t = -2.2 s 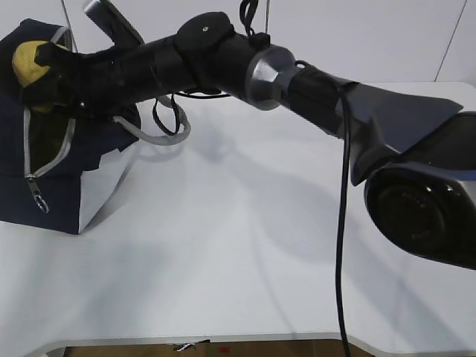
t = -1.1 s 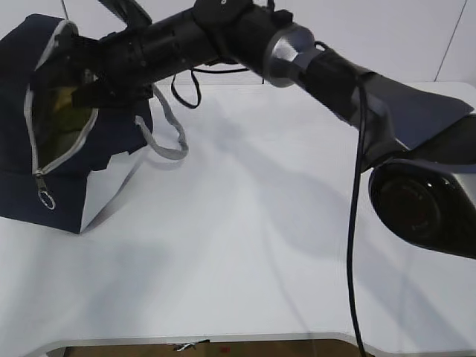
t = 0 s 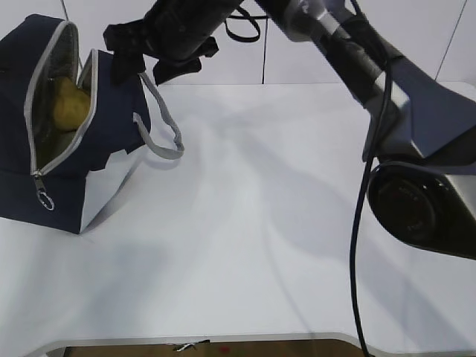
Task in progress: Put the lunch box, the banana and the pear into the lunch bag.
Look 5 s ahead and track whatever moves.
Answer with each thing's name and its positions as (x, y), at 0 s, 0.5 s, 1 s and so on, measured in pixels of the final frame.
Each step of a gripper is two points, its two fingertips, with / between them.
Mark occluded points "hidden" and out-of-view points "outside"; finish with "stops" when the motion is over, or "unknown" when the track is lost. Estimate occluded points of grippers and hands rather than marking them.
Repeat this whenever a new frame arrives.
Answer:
yellow pear: (71, 106) (74, 106) (73, 107) (143, 121) (197, 124) hidden hidden hidden hidden hidden hidden
navy lunch bag: (59, 126) (58, 127) (62, 129) (144, 129) (201, 133) (216, 132) stops
robot's left gripper: (18, 64)/(19, 63) (18, 65)/(19, 64) (19, 73)/(20, 71) (97, 65)/(98, 64) (180, 82)/(181, 81) (180, 92)/(192, 82) (169, 77)/(187, 59) (84, 68)/(108, 62) (39, 26)/(63, 21) (41, 25)/(63, 19) (46, 23)/(68, 16)
robot's right gripper: (118, 80)/(156, 79) (124, 100)/(144, 99) (145, 97)/(146, 97) (195, 65)/(196, 64) (247, 62)/(248, 61) (237, 65)/(256, 56) (234, 5)/outside (286, 13)/(325, 1) (303, 115)/(335, 92) (295, 127)/(329, 107) (258, 188)/(287, 167)

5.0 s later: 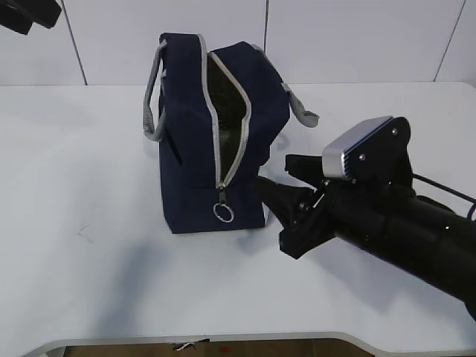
robot's left gripper: (46, 23)/(67, 16) (53, 20)/(74, 10) (54, 20)/(74, 10) (54, 20)/(74, 10) (54, 20)/(74, 10) (53, 19)/(73, 9) (52, 17)/(72, 7) (56, 14)/(75, 3) (58, 13)/(77, 2) (56, 5)/outside outside
robot's right gripper: (259, 184)/(288, 162) (235, 237)/(259, 211) (220, 236)/(243, 212) (206, 231)/(229, 208) (205, 234)/(228, 211) (206, 233)/(225, 214) (207, 234)/(224, 217) (210, 229)/(223, 217) (213, 228)/(224, 218) (215, 225)/(226, 216) (222, 223)/(222, 223)

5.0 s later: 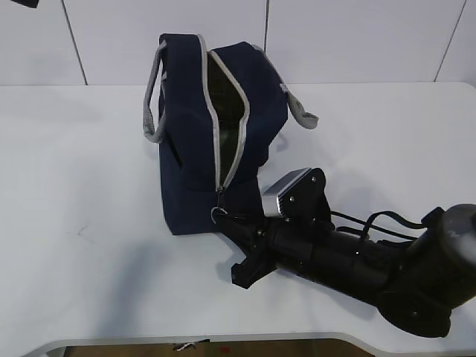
navy lunch bag: (215, 132) (217, 131) (219, 130) (218, 131) (206, 124) (186, 125) (181, 125) (181, 126) (182, 127) (178, 133) (174, 139)
robot's left gripper: outside (61, 2)/outside (68, 42)/(90, 38) (65, 119)/(86, 120) (77, 139)/(96, 142) (118, 136)/(142, 140) (114, 127)/(139, 138) (132, 126)/(155, 138) (146, 135)/(147, 136) (134, 142)/(135, 142) (125, 150)/(125, 151)
robot's right gripper: (221, 223)/(222, 222) (216, 226)/(217, 225) (235, 196)/(236, 195) (243, 125)/(244, 125) (208, 43)/(209, 42) (154, 45)/(155, 45) (151, 36)/(152, 36) (149, 38)/(151, 37) (165, 26)/(167, 25) (207, 7)/(208, 6) (246, 9)/(247, 9)

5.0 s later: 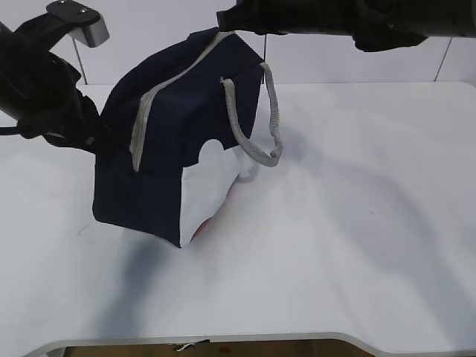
navy lunch bag: (174, 139) (158, 147) (148, 159) (143, 163) (142, 163) (134, 165) (125, 169) (118, 172) stops
robot's left gripper: (124, 150)/(124, 150) (107, 156)/(108, 157) (99, 97)/(120, 107) (127, 66)/(149, 73) (142, 76)/(142, 76) (135, 84)/(135, 84) (116, 76)/(116, 76) (110, 78)/(110, 78) (109, 79)/(109, 79) (108, 79)/(108, 79) (96, 71)/(119, 74)
robot's right gripper: (247, 9)/(248, 8) (216, 34)/(217, 34) (196, 48)/(197, 48) (197, 47)/(198, 46) (201, 42)/(202, 42) (211, 50)/(212, 50) (222, 86)/(223, 86) (216, 103)/(217, 103) (214, 87)/(219, 87) (205, 45)/(229, 36) outside

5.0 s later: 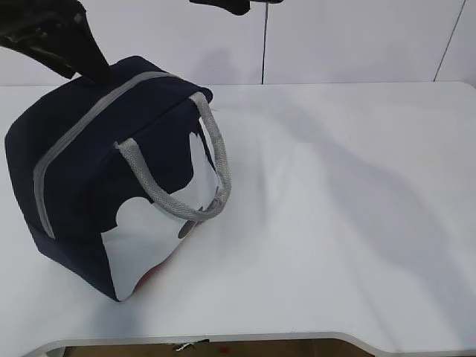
robot's left gripper: (94, 70)/(118, 73) (21, 26)/(51, 27) outside outside stops
robot's right gripper: outside outside outside outside outside outside outside outside outside (248, 9)/outside (291, 11)/outside

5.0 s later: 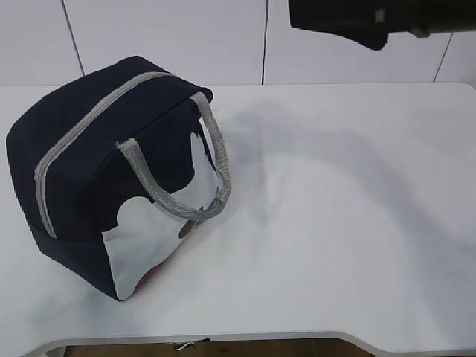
robot's right gripper: (288, 9)/outside (317, 93)/(342, 64) (323, 79)/(355, 49) (333, 84)/(372, 53) (388, 85)/(431, 51) (412, 135)/(448, 91) (468, 149)/outside outside outside stops

